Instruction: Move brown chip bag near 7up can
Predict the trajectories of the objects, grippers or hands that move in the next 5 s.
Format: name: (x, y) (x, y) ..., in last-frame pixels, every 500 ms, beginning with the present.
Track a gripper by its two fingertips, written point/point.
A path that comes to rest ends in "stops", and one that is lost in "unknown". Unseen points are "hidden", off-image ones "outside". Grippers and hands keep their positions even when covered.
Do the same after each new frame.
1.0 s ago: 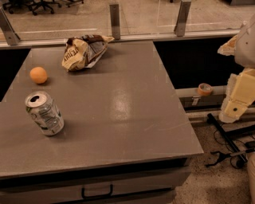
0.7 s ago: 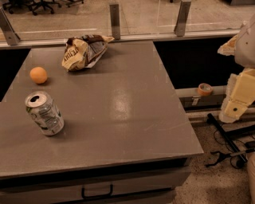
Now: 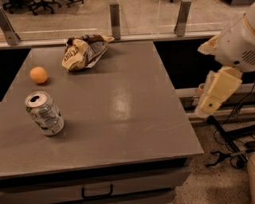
brown chip bag: (85, 52) (85, 52) (85, 52) (85, 52) (85, 52) (85, 52) (85, 52) (84, 52) (83, 52) (84, 52) (91, 53)
robot gripper with yellow fingers: (200, 114)/(200, 49) (178, 106)/(182, 42) (156, 97)/(164, 35) (135, 88)/(148, 31) (116, 77)/(136, 35) (100, 66)/(121, 35) (82, 62)/(100, 39) (76, 57)/(91, 40) (70, 51)/(83, 40) (79, 49)/(84, 43) (91, 51)/(94, 45)

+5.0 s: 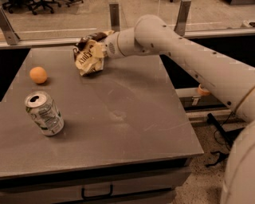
brown chip bag: (91, 53) (90, 61) (89, 69) (88, 77) (88, 83) (88, 89) (90, 91) (90, 91) (90, 92) (87, 92) (85, 92)
robot gripper with yellow fingers: (91, 51)/(94, 45) (91, 59)/(94, 52) (91, 66)/(94, 59) (90, 74)/(93, 66) (87, 82)/(90, 73) (84, 90)/(87, 80) (81, 100)/(90, 80) (88, 103)/(96, 78) stops

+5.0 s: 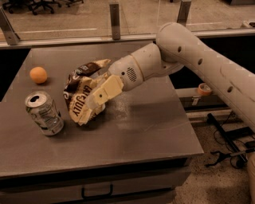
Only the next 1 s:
robot gripper with yellow fingers: (89, 104)/(96, 79) (92, 103)/(95, 79) (97, 102)/(97, 80)

